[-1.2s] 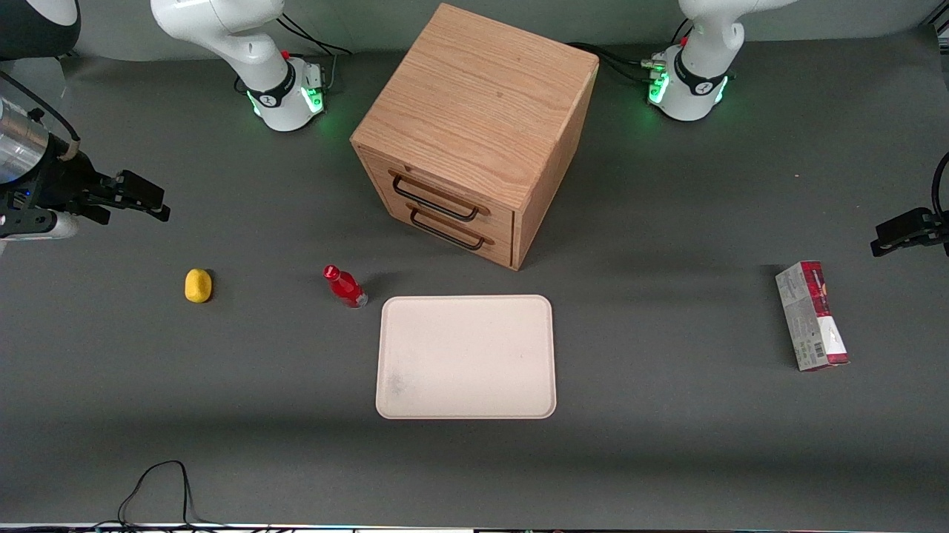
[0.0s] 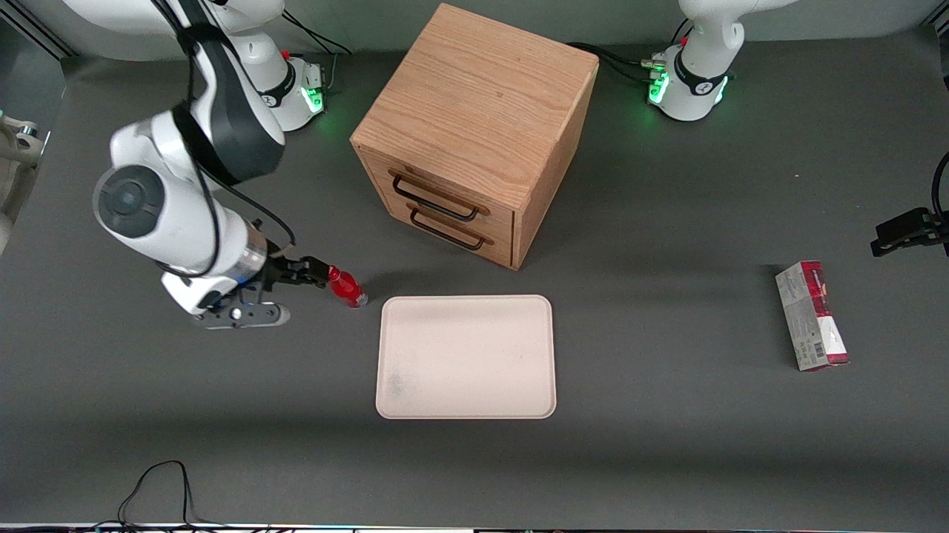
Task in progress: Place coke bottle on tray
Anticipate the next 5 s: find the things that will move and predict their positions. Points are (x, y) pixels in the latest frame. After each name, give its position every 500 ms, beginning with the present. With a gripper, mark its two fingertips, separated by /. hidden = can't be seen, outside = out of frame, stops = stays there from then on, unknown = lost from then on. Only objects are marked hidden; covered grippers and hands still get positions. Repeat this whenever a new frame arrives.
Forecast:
red coke bottle: (346, 286) (346, 286) (346, 286) (346, 286) (345, 291) (331, 304) (309, 320) (335, 341) (384, 375) (391, 381) (391, 381)
gripper: (272, 286)/(322, 283) (306, 293)/(349, 291) (320, 280)/(361, 278) (324, 281)/(352, 279) (332, 286)/(346, 285) (309, 298)/(325, 296) (278, 312)/(297, 309) (307, 333)/(326, 330) (364, 376)/(381, 371) (376, 379)/(392, 375) (357, 383)/(396, 373)

